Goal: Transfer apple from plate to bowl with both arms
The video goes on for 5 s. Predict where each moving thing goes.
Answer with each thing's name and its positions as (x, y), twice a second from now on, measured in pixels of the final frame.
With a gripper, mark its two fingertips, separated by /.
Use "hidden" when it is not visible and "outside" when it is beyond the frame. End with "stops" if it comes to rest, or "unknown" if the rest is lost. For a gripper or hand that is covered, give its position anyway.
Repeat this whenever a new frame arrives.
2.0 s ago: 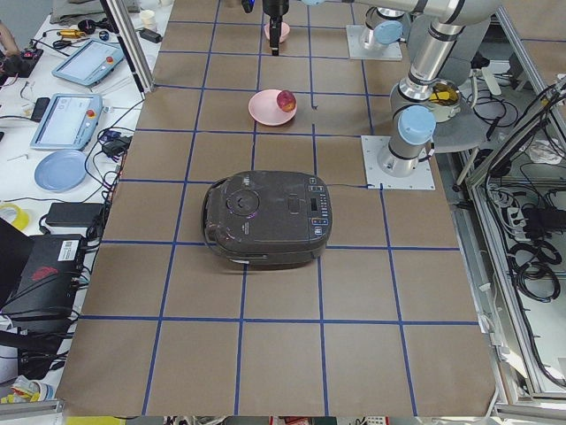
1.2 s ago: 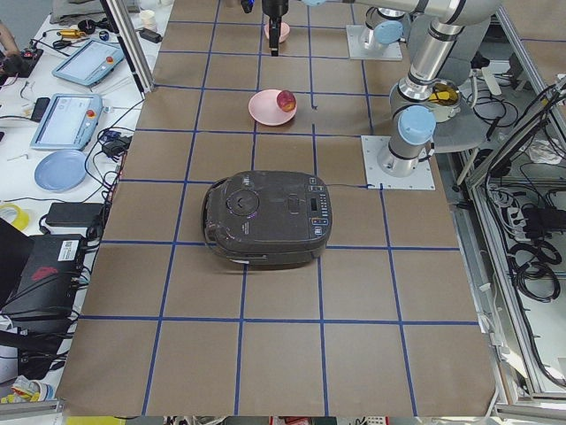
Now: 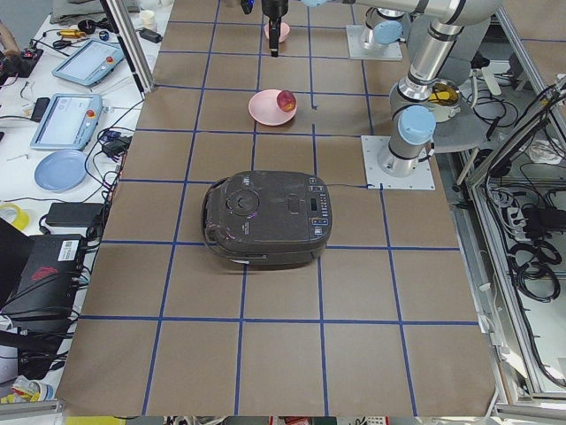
right gripper: (274, 57)/(274, 46) (274, 57)/(274, 46) (274, 58)/(274, 47) (274, 58)/(274, 47) (274, 58)/(274, 47) (274, 58)/(274, 47) (275, 59)/(275, 48) (279, 65)/(280, 54) (283, 70)/(284, 61) (286, 84)/(286, 74) (290, 99)/(287, 87)

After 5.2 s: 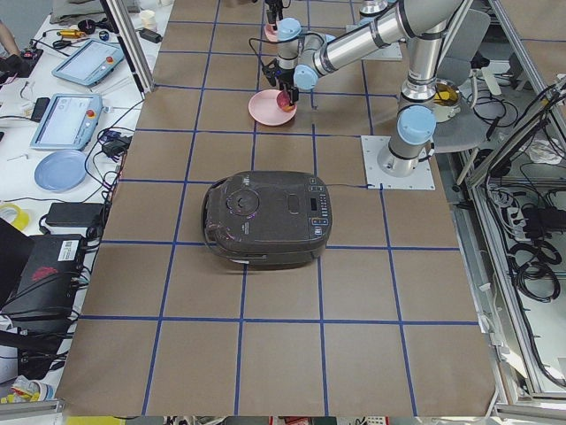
red apple: (286, 101) (286, 101) (278, 93) (268, 85) (262, 77) (265, 71) (274, 63) (279, 62) (282, 63) stops
small pink bowl: (277, 33) (277, 33) (278, 41) (279, 50) (281, 60) (285, 68) stops
right gripper: (291, 105)/(287, 93) (289, 106)/(287, 94) (280, 99)/(278, 88) (268, 90)/(268, 79) (262, 82)/(262, 71) (268, 77)/(267, 66) (279, 68)/(276, 58) (285, 66)/(282, 57) (289, 67)/(285, 58) (284, 61)/(282, 52) (276, 50)/(276, 41)
left gripper: (273, 27)/(279, 20) (275, 27)/(277, 23) (276, 35)/(278, 31) (278, 44)/(279, 40) (280, 53)/(281, 49) (283, 60)/(284, 56) (280, 50)/(282, 43) (273, 30)/(275, 22) outside outside outside

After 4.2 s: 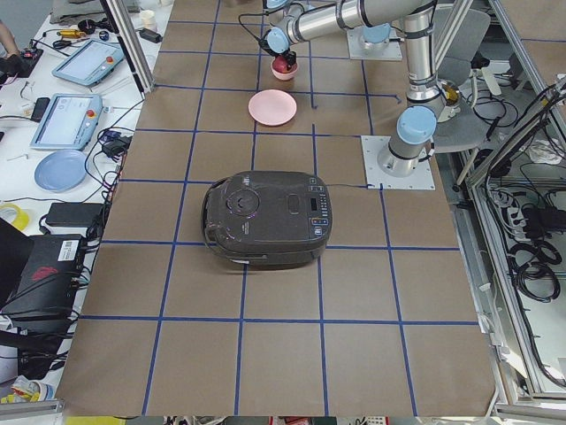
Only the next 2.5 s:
right gripper: (289, 68)/(286, 59) (281, 57)/(280, 48) (273, 46)/(273, 37) (266, 37)/(268, 28) (268, 46)/(270, 37) (269, 55)/(271, 45)

